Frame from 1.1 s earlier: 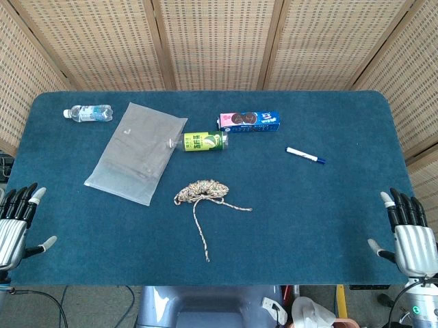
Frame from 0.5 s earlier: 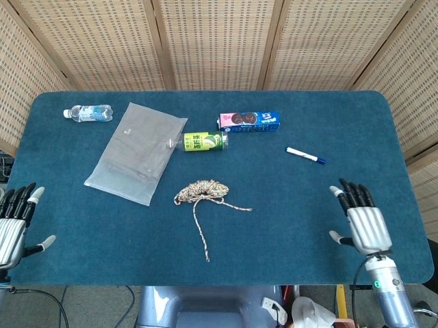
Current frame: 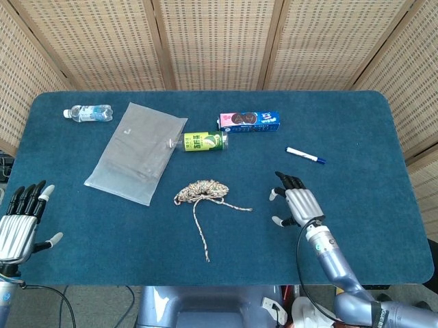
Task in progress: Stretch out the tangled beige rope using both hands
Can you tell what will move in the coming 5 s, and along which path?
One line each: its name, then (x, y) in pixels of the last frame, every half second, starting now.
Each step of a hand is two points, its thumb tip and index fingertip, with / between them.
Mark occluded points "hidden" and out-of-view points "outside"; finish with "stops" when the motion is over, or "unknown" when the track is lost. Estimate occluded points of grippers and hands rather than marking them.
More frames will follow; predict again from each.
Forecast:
left robot hand: (62, 234)/(53, 186) (62, 232)/(54, 184) (62, 230)/(54, 182) (62, 229)/(53, 182) (66, 229)/(59, 182) (104, 231)/(108, 195) (163, 233)/(178, 218) (186, 235)/(199, 225) (195, 230)/(204, 225) (198, 228)/(206, 224) (201, 227)/(207, 223)
right robot hand: (273, 218)/(271, 199) (261, 211)/(260, 199) (250, 213)/(249, 204) (245, 212)/(244, 206) (241, 211)/(241, 206) (240, 210)/(240, 206) (240, 210)/(239, 206) (237, 210)/(236, 206) stops

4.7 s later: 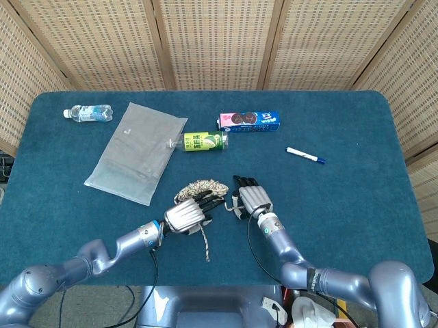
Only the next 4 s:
left robot hand: (200, 228)/(207, 223) (201, 227)/(207, 223) (201, 225)/(206, 222) (188, 213)/(193, 209) (150, 195)/(158, 184) (109, 186)/(122, 166) (103, 187)/(115, 159) (96, 190)/(103, 147) (79, 190)/(77, 141)
right robot hand: (235, 210)/(235, 206) (235, 209)/(235, 205) (236, 208)/(235, 205) (241, 205)/(241, 201) (260, 200)/(260, 195) (287, 197)/(286, 193) (297, 200)/(296, 179) (305, 206)/(302, 161) (319, 210)/(316, 165)

